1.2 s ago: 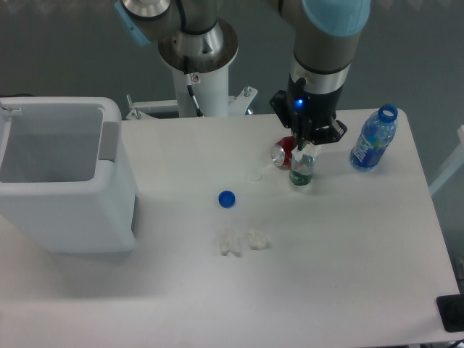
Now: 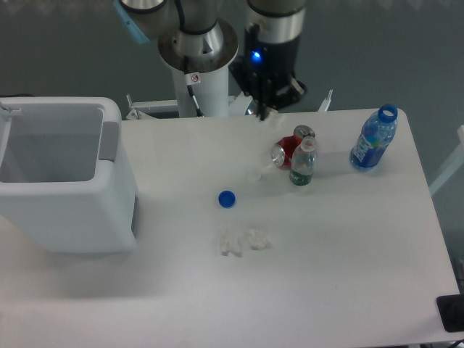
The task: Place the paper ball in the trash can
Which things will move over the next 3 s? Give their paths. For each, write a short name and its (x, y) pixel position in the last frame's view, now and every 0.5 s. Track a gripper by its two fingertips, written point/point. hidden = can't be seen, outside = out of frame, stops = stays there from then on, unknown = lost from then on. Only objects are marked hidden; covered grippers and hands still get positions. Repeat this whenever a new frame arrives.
crumpled white paper ball: (269, 120) (197, 114) (137, 128) (81, 146) hidden hidden hidden
gripper: (264, 117)/(262, 116) (187, 107)/(184, 105) (122, 108)/(118, 105) (81, 133)/(73, 125) (74, 143)/(44, 110) (139, 164)/(98, 132) (242, 185)/(198, 163)

